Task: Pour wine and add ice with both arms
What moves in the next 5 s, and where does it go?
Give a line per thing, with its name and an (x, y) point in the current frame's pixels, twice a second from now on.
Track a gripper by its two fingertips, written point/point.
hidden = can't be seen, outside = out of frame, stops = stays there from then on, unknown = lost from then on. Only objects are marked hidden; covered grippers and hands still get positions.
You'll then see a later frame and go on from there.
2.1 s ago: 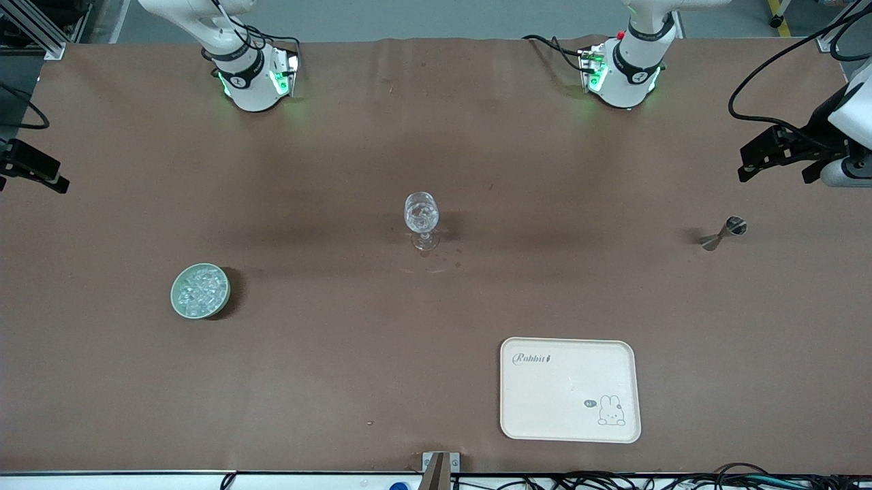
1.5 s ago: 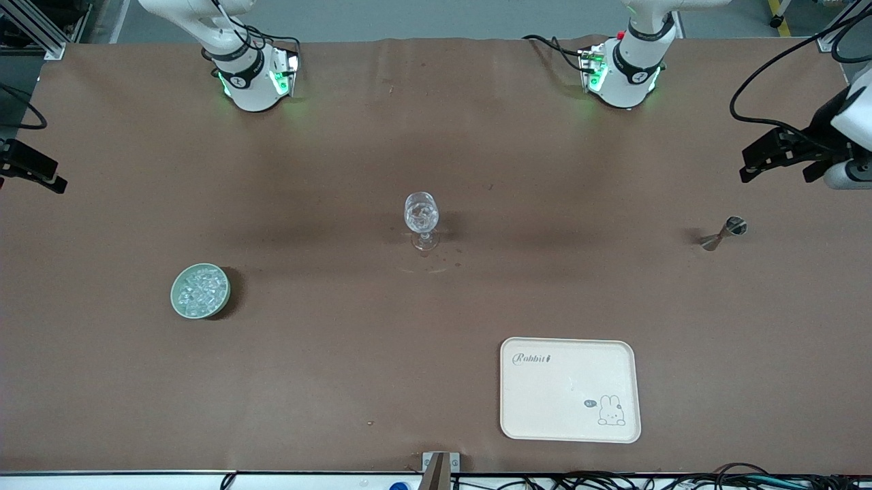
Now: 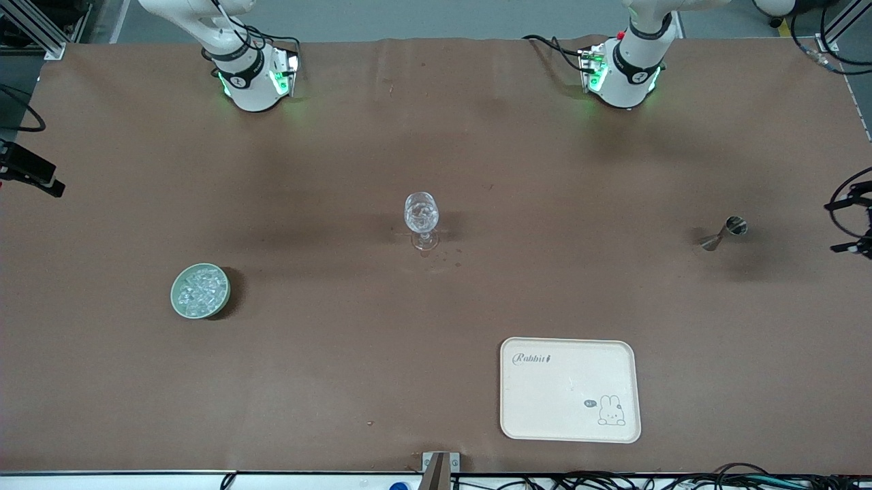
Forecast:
steel jigger: (723, 233) (723, 233) (723, 233) (723, 233) (723, 233) (723, 234) (724, 235) (731, 227) (700, 222) (638, 216) (572, 211)
robot's left gripper: (831, 250)/(824, 212) (787, 260)/(782, 225) (751, 258)/(743, 225) (741, 254)/(732, 222) (731, 252)/(722, 220) (721, 246)/(716, 227) (719, 241)/(717, 234) (726, 235)/(723, 226) (694, 229)/(693, 220) (633, 228)/(632, 219) (563, 222)/(563, 213)
robot's right gripper: (2, 190)/(60, 192) (5, 192)/(64, 194) (10, 193)/(68, 195) (52, 218)/(104, 219) (135, 256)/(178, 255) (173, 279)/(206, 279) (188, 285)/(212, 284) (192, 287)/(216, 287) (197, 287)/(216, 287) (203, 288)/(210, 288) (201, 288)/(201, 288)

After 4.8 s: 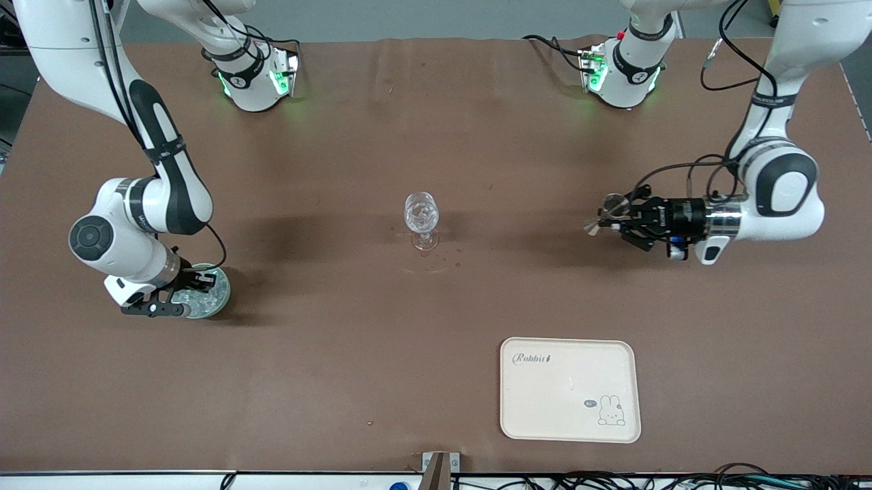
steel jigger: (605, 214) (535, 208) (473, 196) (454, 189) (444, 197) (440, 196) (438, 198) (436, 199) (437, 200) (468, 215) (540, 264)
ice cube: (214, 283) (214, 283) (214, 283) (214, 283) (214, 283) (189, 281) (144, 262) (100, 239) (78, 200) (93, 202) (230, 206)
robot's left gripper: (598, 223)/(598, 214) (528, 220)/(528, 211) (471, 210)/(471, 201) (456, 205)/(457, 197) (450, 213)/(451, 205) (447, 212)/(449, 205) (445, 217)/(448, 209) (445, 215)/(448, 207) (445, 217)/(447, 209) (473, 231)/(473, 222) (544, 268)/(542, 259)
robot's right gripper: (204, 289)/(205, 289) (197, 287)/(206, 287) (199, 284)/(216, 285) (200, 287)/(209, 287) (201, 286)/(208, 287) (179, 288)/(188, 288) (139, 284)/(148, 284) (85, 240)/(95, 240) (62, 202)/(73, 202) (75, 202)/(86, 203) (206, 210)/(216, 212)

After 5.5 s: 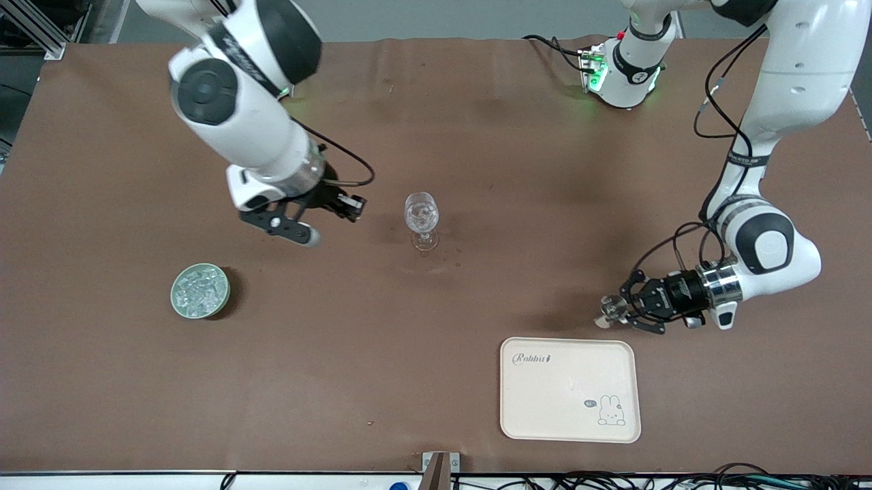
steel jigger: (609, 310) (616, 332) (622, 352) (616, 357) stops
ice cube: (361, 211) (397, 207) (428, 204) (430, 206) (426, 213) stops
robot's left gripper: (605, 320)/(602, 311) (615, 350)/(611, 341) (619, 362)/(614, 354) (617, 365)/(612, 357) (631, 377)/(614, 354) (659, 375)/(635, 339) (690, 366)/(676, 328) (735, 381)/(723, 343) (772, 354)/(795, 328) (783, 281)/(831, 276) (753, 212)/(809, 214)
robot's right gripper: (346, 213)/(355, 216) (398, 204)/(407, 207) (405, 203)/(413, 206) (411, 205)/(419, 207) (403, 203)/(427, 211) (364, 205)/(403, 220) (159, 207)/(206, 228) (28, 202)/(80, 216) (9, 180)/(63, 191) (24, 181)/(78, 190) (24, 180)/(79, 187)

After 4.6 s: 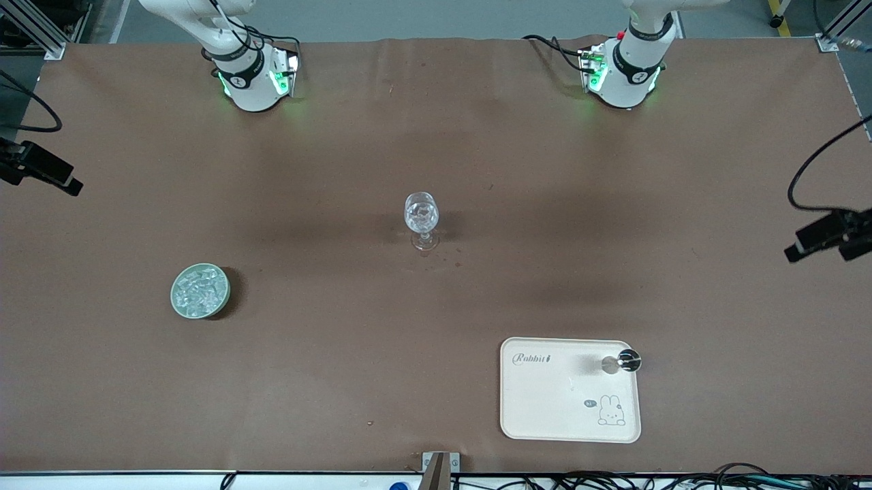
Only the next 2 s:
robot's left gripper: (789, 257)/(840, 256) (747, 209)/(801, 210) (720, 216)/(774, 215) (727, 200)/(784, 198) (723, 189)/(780, 188)

